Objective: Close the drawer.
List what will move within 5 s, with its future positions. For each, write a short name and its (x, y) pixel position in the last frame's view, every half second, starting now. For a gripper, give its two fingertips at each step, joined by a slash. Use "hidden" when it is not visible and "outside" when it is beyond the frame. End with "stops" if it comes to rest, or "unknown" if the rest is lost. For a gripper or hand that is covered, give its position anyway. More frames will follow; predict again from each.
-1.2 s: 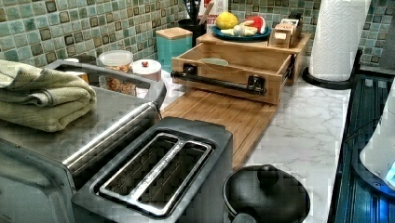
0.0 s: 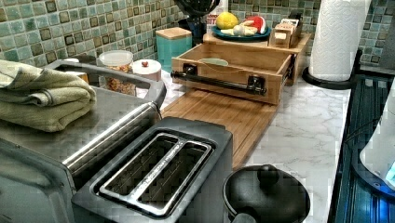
wooden drawer with black handle: (232, 71) (232, 71) (232, 71) (232, 71) (232, 71) (232, 71) (232, 71) (234, 69) (238, 66) (243, 61) (246, 58)
black robot gripper: (196, 37)/(199, 37) (192, 44)/(196, 44) (190, 56)/(194, 56) (194, 77)/(198, 77) (206, 94)/(211, 94) (204, 103)/(209, 103) (207, 102)/(211, 102) (213, 96)/(217, 96) (219, 90)/(223, 90) (227, 81)/(231, 81) (232, 75)/(236, 75)

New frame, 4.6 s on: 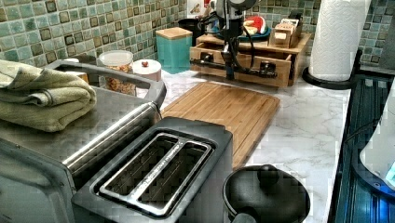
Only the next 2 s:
black robot gripper: (228, 79)/(233, 79) (233, 74)/(237, 74) (236, 71)/(240, 71) stops

